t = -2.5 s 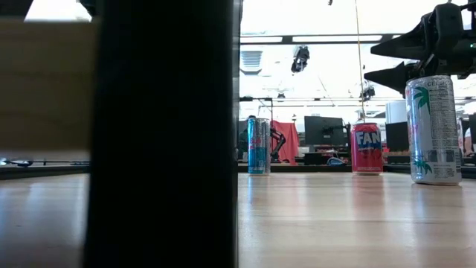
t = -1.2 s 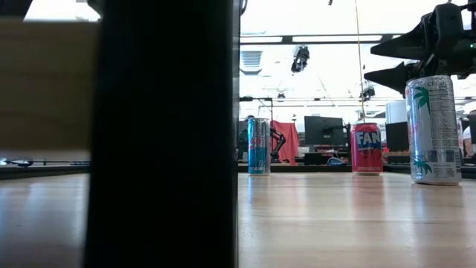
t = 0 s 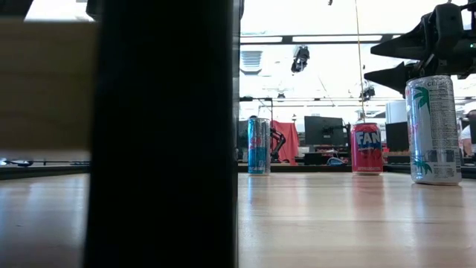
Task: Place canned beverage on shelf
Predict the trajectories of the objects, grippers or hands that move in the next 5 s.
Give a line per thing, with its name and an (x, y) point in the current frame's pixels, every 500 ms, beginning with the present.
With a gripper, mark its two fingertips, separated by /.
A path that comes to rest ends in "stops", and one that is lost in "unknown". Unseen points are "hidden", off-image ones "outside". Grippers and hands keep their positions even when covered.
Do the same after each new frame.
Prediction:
silver drink can: hidden hidden hidden hidden (89, 10) (69, 10) (44, 10) (36, 10) (28, 10) stops
left gripper: outside outside outside outside outside outside (0, 16)/(87, 18) (0, 16)/(74, 18) (0, 16)/(61, 19) (0, 16)/(51, 19) (0, 14)/(53, 15)

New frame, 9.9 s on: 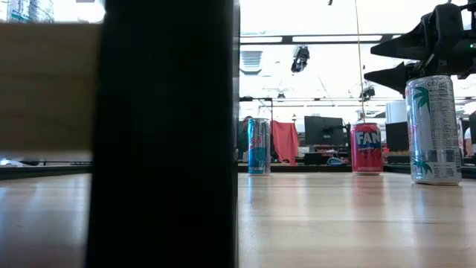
silver drink can: (30, 10) (30, 10) (30, 10) (31, 10) (30, 10) (24, 10) stops

